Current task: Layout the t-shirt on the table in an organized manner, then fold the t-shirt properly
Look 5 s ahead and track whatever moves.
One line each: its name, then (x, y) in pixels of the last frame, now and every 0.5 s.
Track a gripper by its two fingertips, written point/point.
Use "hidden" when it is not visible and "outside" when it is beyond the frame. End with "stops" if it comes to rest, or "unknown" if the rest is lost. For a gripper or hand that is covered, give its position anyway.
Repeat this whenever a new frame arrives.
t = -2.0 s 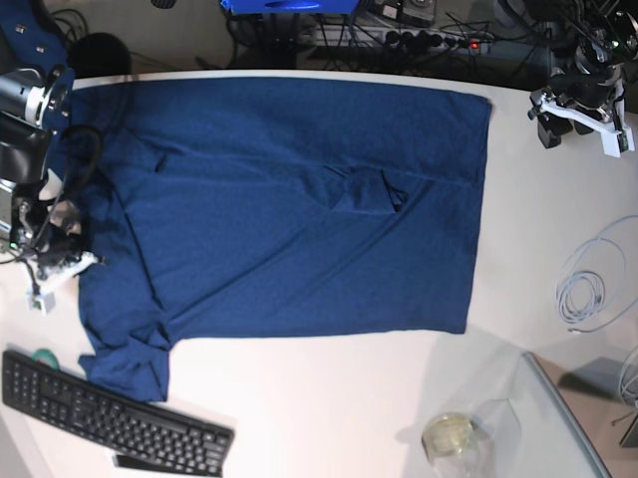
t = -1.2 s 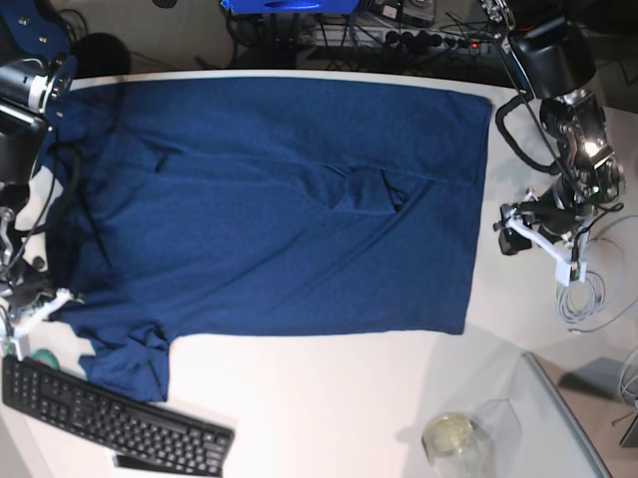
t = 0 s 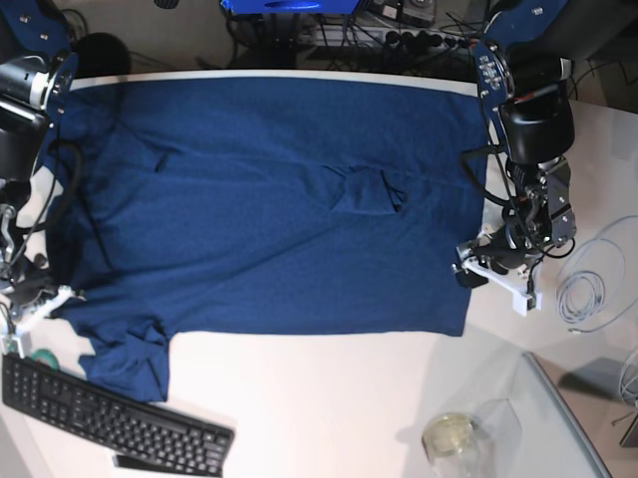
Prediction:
blue t-shirt: (265, 215) (265, 215) (265, 215) (265, 215) (262, 209) (256, 201) stops
robot's left gripper: (491, 272)/(461, 281) (495, 270)/(465, 280) (479, 270)/(465, 275) (473, 271)/(472, 271) (493, 257)/(493, 257) (489, 223)/(488, 223) (513, 235)/(483, 238) (520, 266)/(476, 281) (496, 269)/(454, 282) (486, 269)/(465, 275) (472, 272)/(471, 273)

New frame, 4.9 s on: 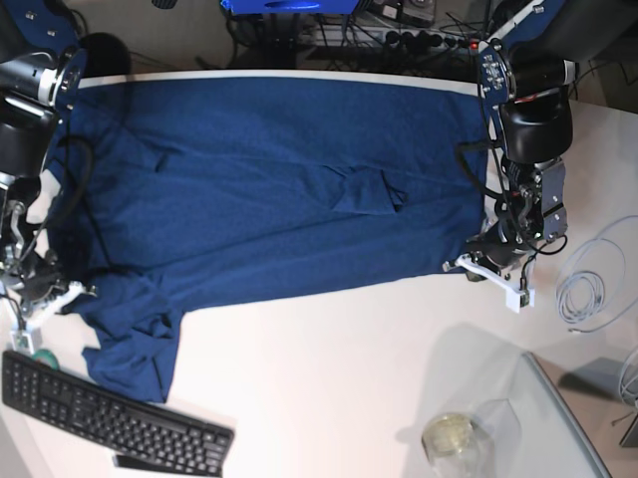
blue t-shirt: (255, 198) (261, 207) (264, 215) (256, 206) (253, 196) (250, 188) (249, 178) (248, 175) stops
robot's left gripper: (472, 270)/(470, 271) (482, 322)/(481, 323) (478, 352)/(476, 353) (483, 313)/(482, 314) (488, 285)/(487, 286) (488, 282)/(487, 282) (510, 258)/(509, 258) (500, 226)/(498, 227) (497, 213)/(496, 213) stops
robot's right gripper: (66, 315)/(65, 315) (66, 325)/(66, 325) (66, 325)/(66, 325) (55, 301)/(54, 301) (58, 270)/(58, 270) (43, 268)/(42, 268) (39, 252)/(39, 252) (48, 223)/(48, 223) (48, 222)/(48, 221) (44, 221)/(44, 221) (45, 214)/(44, 214)

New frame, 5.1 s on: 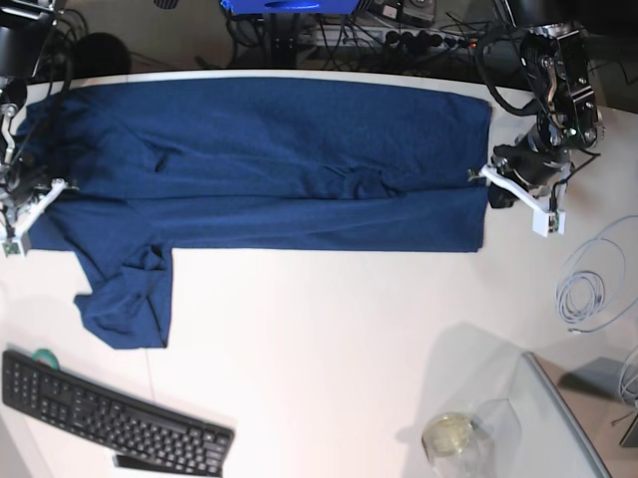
robot's left gripper: (495, 203)/(494, 204) (495, 199)/(493, 199) (499, 196)/(489, 197) (578, 199)/(532, 209) (630, 152)/(588, 162) (628, 152)/(586, 163) (616, 136)/(577, 148) (617, 138)/(578, 150) (619, 153)/(579, 166) (627, 144)/(586, 155) (632, 136)/(590, 145)
robot's right gripper: (45, 214)/(44, 214) (46, 205)/(45, 205) (52, 226)/(28, 226) (62, 282)/(36, 281) (101, 316)/(78, 307) (98, 306)/(77, 297) (87, 311)/(86, 311) (85, 288)/(84, 288) (131, 235)/(130, 235) (266, 212)/(266, 213) (346, 199)/(345, 200)

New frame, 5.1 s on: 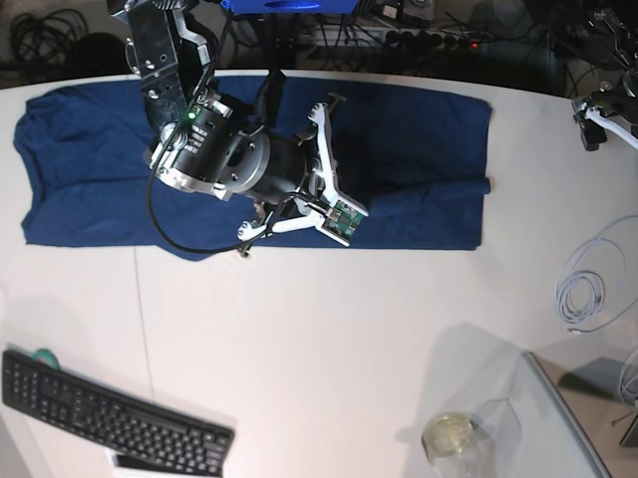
robot's left gripper: (632, 136)/(590, 145) (631, 136)/(589, 144) (631, 136)/(589, 144) (631, 136)/(589, 144) (598, 131)/(553, 129) (438, 154)/(388, 134) (418, 165)/(382, 153) (413, 183)/(412, 183) (431, 202)/(430, 201) (418, 201)/(417, 201) (473, 194)/(425, 178)
robot's right gripper: (348, 202)/(347, 203) (370, 201)/(369, 202) (385, 172)/(384, 173) (401, 181)/(401, 182) (392, 169)/(374, 192) (249, 199)/(226, 212) (200, 202)/(176, 211) (201, 204)/(177, 213) (210, 196)/(188, 203) (223, 192)/(202, 198) (224, 189)/(203, 195)

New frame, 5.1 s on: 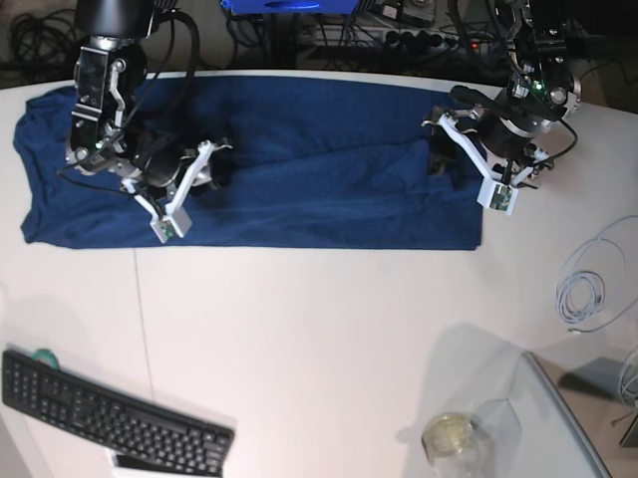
robot's left gripper: (483, 188)/(434, 173) (481, 161)/(449, 155) (460, 176)/(429, 171) (453, 190)/(452, 190) (467, 180)/(467, 180) (460, 189)/(460, 188) (488, 196)/(455, 178) (445, 173)/(445, 173) (453, 169)/(453, 169) (460, 168)/(460, 168) (546, 159)/(546, 159)
robot's right gripper: (224, 189)/(203, 194) (224, 189)/(203, 194) (224, 189)/(203, 194) (223, 189)/(202, 195) (224, 190)/(203, 195) (224, 189)/(203, 195) (224, 189)/(204, 195) (225, 189)/(204, 195) (186, 232)/(162, 238) (124, 215)/(106, 212) (70, 220)/(49, 218)

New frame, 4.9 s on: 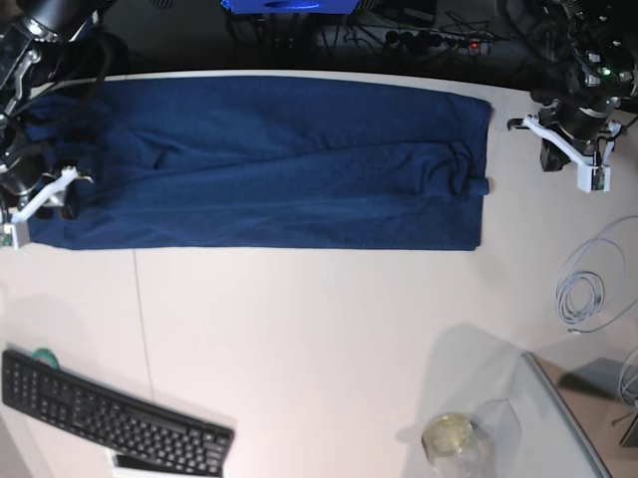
blue t-shirt: (252, 163) (252, 163) (252, 163) (252, 163) (271, 164) (295, 164) (291, 164) (270, 164) (259, 164) stops
robot's left gripper: (545, 167)/(545, 167) (548, 150)/(501, 154) (490, 180)/(445, 182) (483, 189)/(453, 195) (462, 181)/(459, 181) (533, 198)/(529, 198) (421, 201)/(417, 200) (330, 194)/(325, 192) (323, 196)/(319, 195) (309, 192)/(305, 190) (291, 190)/(263, 176)
robot's right gripper: (69, 224)/(48, 222) (77, 214)/(56, 213) (82, 213)/(61, 211) (85, 214)/(65, 212) (86, 216)/(65, 214) (86, 216)/(65, 214) (86, 221)/(65, 219) stops

